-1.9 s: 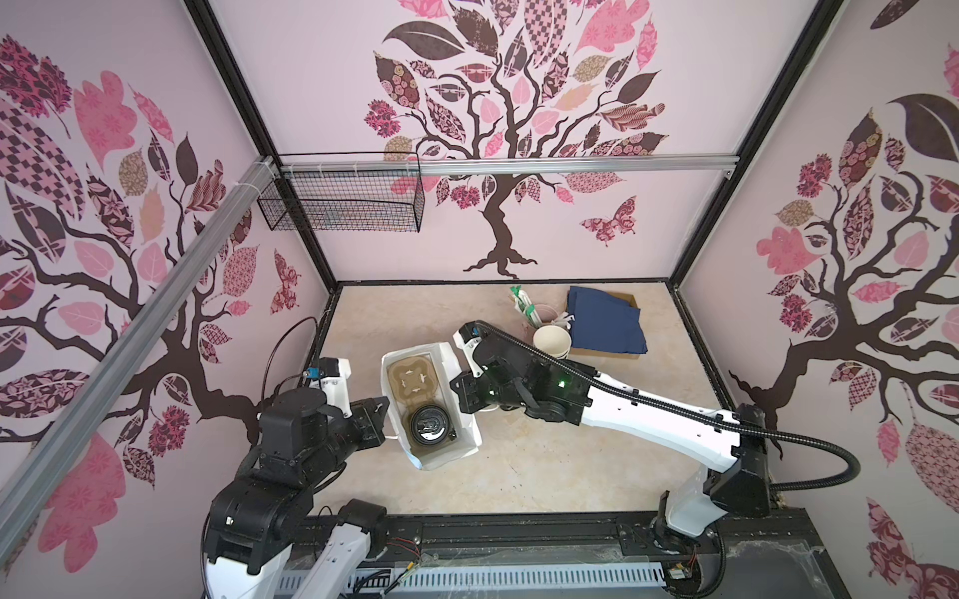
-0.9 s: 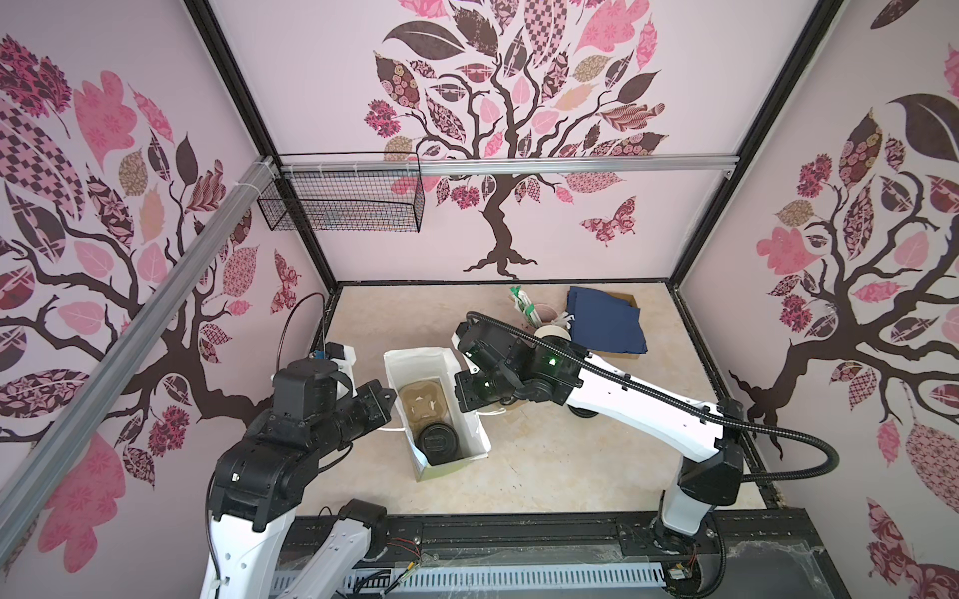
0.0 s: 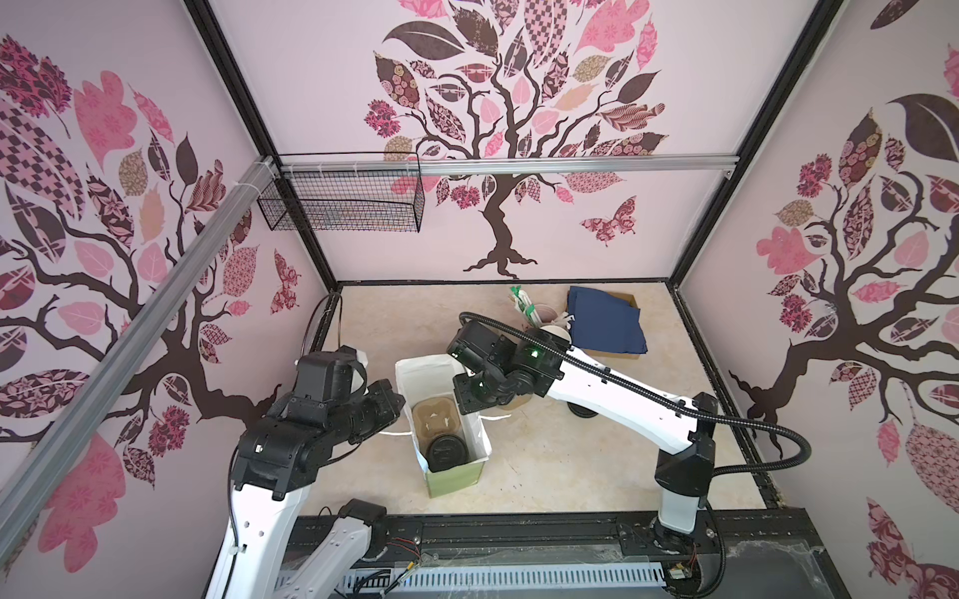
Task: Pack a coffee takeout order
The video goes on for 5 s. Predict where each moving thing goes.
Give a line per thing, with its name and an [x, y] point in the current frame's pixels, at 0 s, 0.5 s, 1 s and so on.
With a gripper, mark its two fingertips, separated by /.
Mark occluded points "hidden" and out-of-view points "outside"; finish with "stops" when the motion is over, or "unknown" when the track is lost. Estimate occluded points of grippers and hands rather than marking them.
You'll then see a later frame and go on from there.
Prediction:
robot's left gripper: [403, 401]/[404, 400] [389, 408]/[415, 392] [368, 404]/[408, 381] [325, 381]/[370, 354] [327, 357]/[371, 330] [333, 355]/[377, 330] stops
robot's right gripper: [464, 400]/[464, 400] [469, 398]/[470, 397] [450, 394]/[485, 385] [471, 352]/[511, 345] [591, 310]/[616, 317] [571, 314]/[588, 319] [555, 302]/[570, 302] [559, 310]/[571, 308] stops

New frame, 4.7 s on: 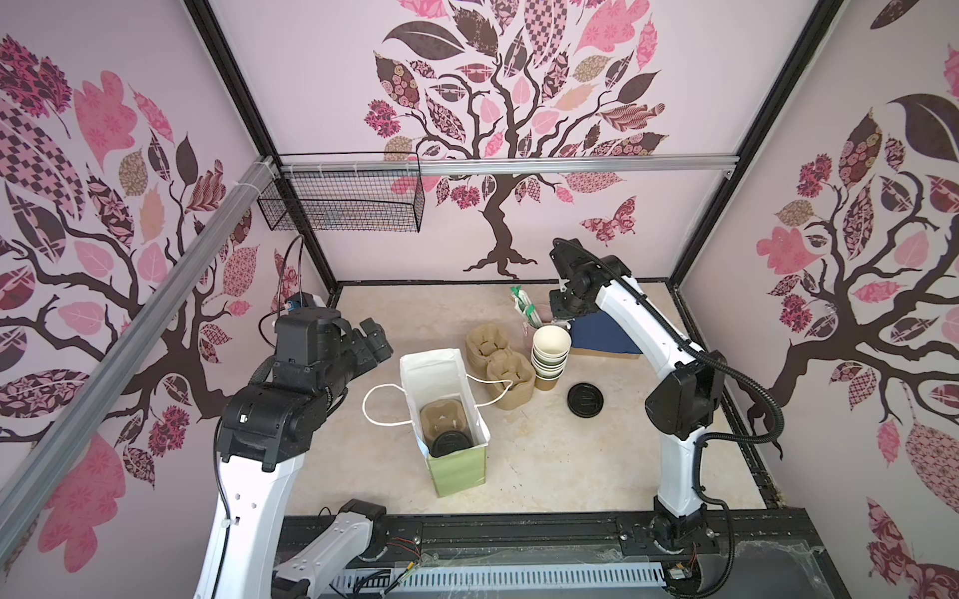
white wrapped straw: [556, 320] [558, 317] [559, 313] [562, 307] [574, 292] [588, 287] [584, 304] [585, 313] [583, 319] stops
robot's left gripper: [336, 353]/[380, 329] [335, 353]/[379, 329] [335, 354]/[379, 330] [334, 356]/[378, 332] [331, 356]/[376, 332] [352, 310]/[397, 305] [486, 282]/[519, 314] [559, 292]/[575, 333] [578, 304]/[586, 332] [578, 305]/[584, 325] [581, 311]/[585, 326]
robot's right gripper: [564, 311]/[568, 311] [566, 309]/[567, 309] [567, 298]/[568, 298] [570, 293]/[570, 293] [582, 278]/[583, 278] [607, 265]/[607, 265] [609, 291]/[609, 291] [605, 306]/[606, 306] [599, 313]/[599, 313] stops

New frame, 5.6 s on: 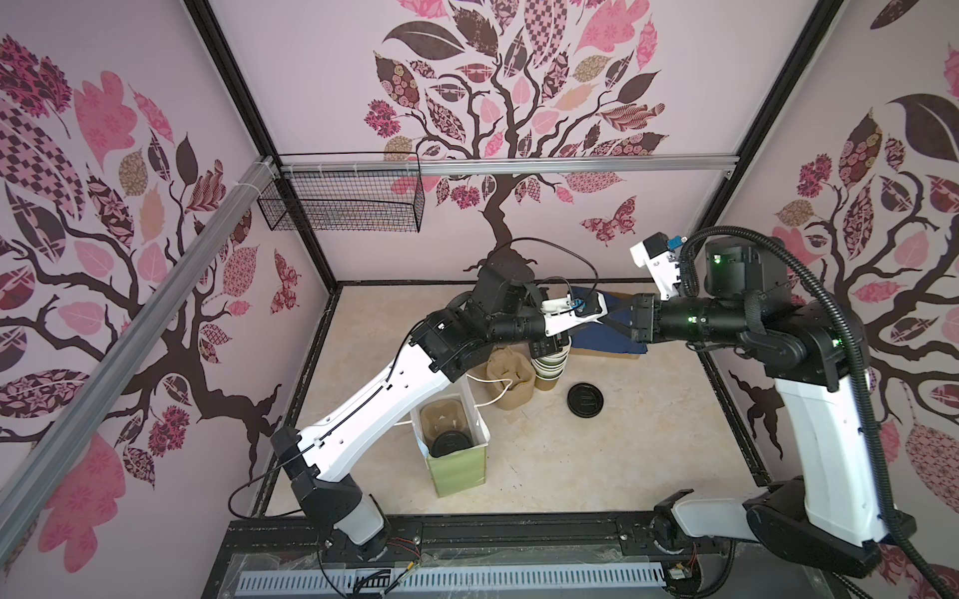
white wrapped straw: [581, 320] [581, 320] [553, 325] [432, 320] [442, 374] [451, 397] stops
robot's left gripper: [583, 316]/[585, 324] [584, 319]/[585, 322] [571, 312]/[572, 313] [432, 300]/[433, 301] [424, 336]/[426, 336] [433, 361]/[434, 360] [441, 377]/[442, 377] [441, 380]/[450, 376] [432, 376]/[449, 368] [436, 368]/[447, 363] [439, 364]/[440, 364]
robot's right gripper: [598, 315]/[598, 315] [596, 314]/[598, 315] [607, 295]/[623, 295] [607, 298]/[622, 298] [602, 302]/[615, 303] [602, 307]/[615, 307] stops

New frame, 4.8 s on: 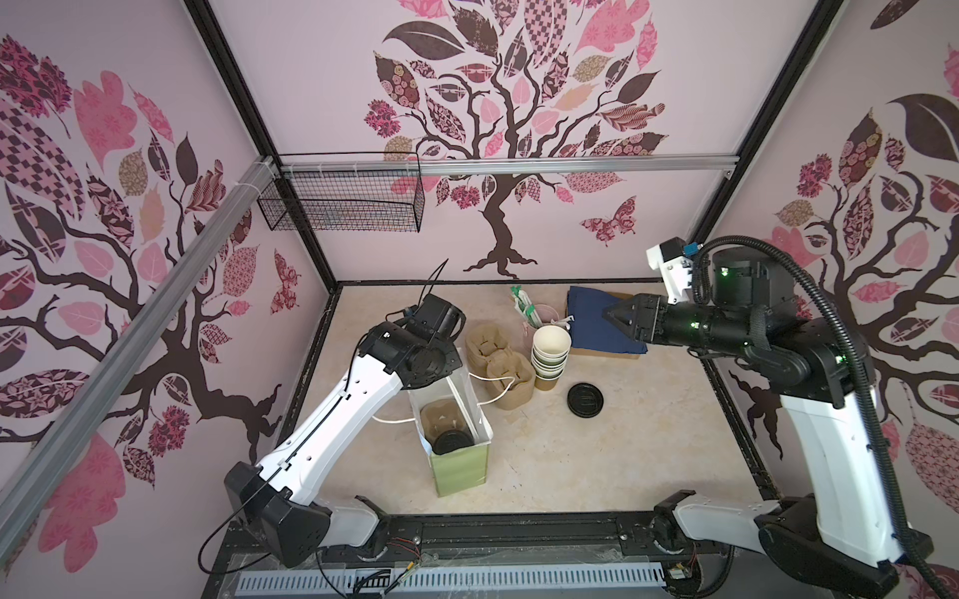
white wrapped straw: [458, 404] [454, 400] [446, 397] stops
robot's left gripper: [441, 366]/[443, 364] [429, 358]/[430, 357] [418, 353]/[430, 348] [383, 338]/[405, 328] [335, 353]/[368, 337] [338, 368]/[369, 352] [364, 324]/[394, 310] [398, 294]/[427, 284] [418, 252]/[447, 244] [426, 239]/[456, 232] [434, 240]/[463, 234]
robot's right gripper: [602, 311]/[614, 314] [601, 312]/[612, 314] [600, 312]/[612, 314] [590, 316]/[601, 319] [585, 339]/[603, 343] [584, 345]/[601, 350] [629, 341]/[644, 351] [632, 343]/[646, 354] [651, 339]/[664, 355] [634, 342]/[648, 360] [636, 341]/[643, 352]

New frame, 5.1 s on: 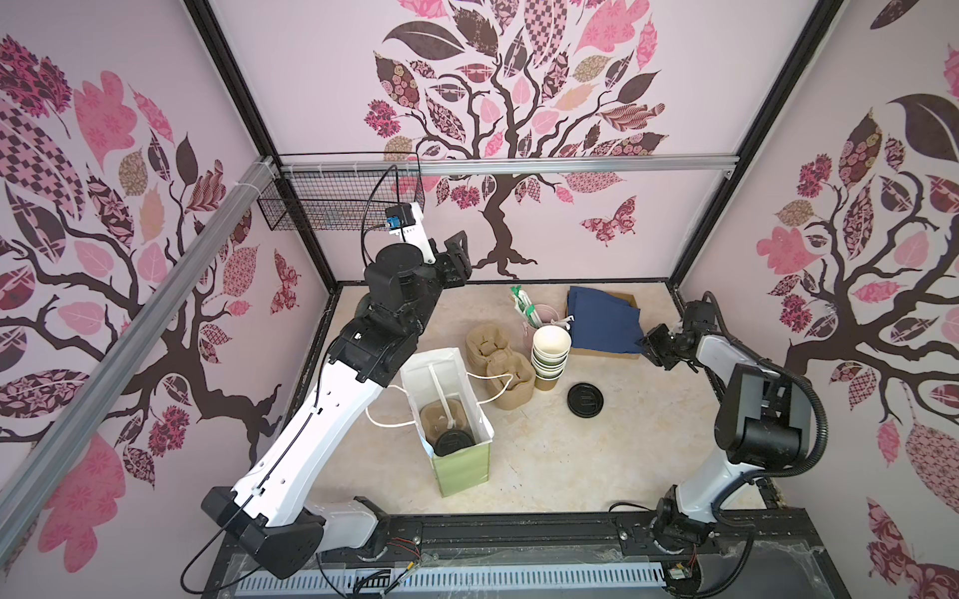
dark blue napkin: [607, 320] [605, 319] [605, 319] [608, 312] [640, 297] [658, 294] [657, 307] [651, 313] [637, 311] [610, 302] [585, 288]
robot's left gripper: [434, 240]/[463, 234] [434, 240]/[463, 234] [434, 239]/[463, 233] [439, 234]/[468, 230] [488, 230]/[521, 239] [590, 269]/[620, 305] [628, 284]/[654, 324] [622, 294]/[644, 325] [624, 300]/[627, 305] [610, 261]/[611, 262] [578, 248]/[579, 249]
robot's right gripper: [636, 342]/[642, 351] [639, 343]/[640, 345] [639, 340]/[639, 340] [649, 303]/[649, 303] [676, 260]/[677, 261] [694, 252]/[694, 252] [689, 268]/[689, 269] [679, 279]/[679, 279] [677, 280]/[677, 281] [660, 299]/[669, 313] [665, 291]/[680, 294]

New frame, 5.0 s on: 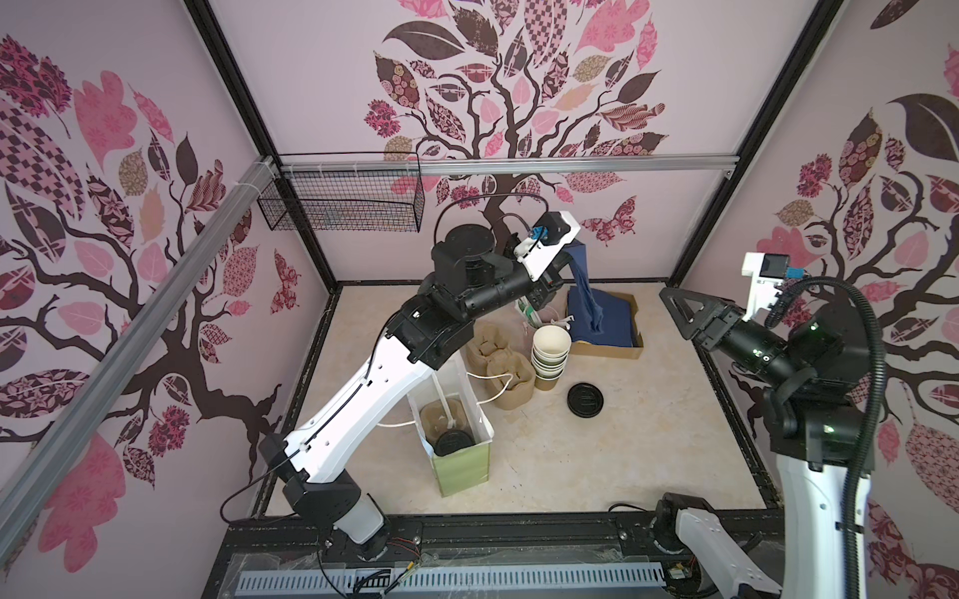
dark blue napkin: [583, 288] [599, 319] [594, 319] [589, 319] [589, 313] [583, 305] [587, 310] [540, 337] [492, 364] [477, 366] [470, 361]
robot's left gripper: [578, 249]/[578, 250] [597, 272]/[597, 273] [607, 285]/[608, 286] [609, 290]/[609, 292] [611, 294]/[611, 295] [611, 296]/[611, 298] [601, 287]/[608, 306] [488, 260]/[524, 296] [358, 344]/[398, 328] [363, 415]/[404, 390] [397, 407]/[419, 390]
robot's right gripper: [661, 290]/[674, 292] [630, 312]/[645, 275] [608, 323]/[620, 281] [591, 325]/[605, 278] [585, 317]/[598, 273] [582, 300]/[587, 283] [586, 295]/[586, 294] [593, 285]/[594, 285] [502, 329]/[503, 328] [467, 333]/[468, 332] [479, 335]/[480, 334]

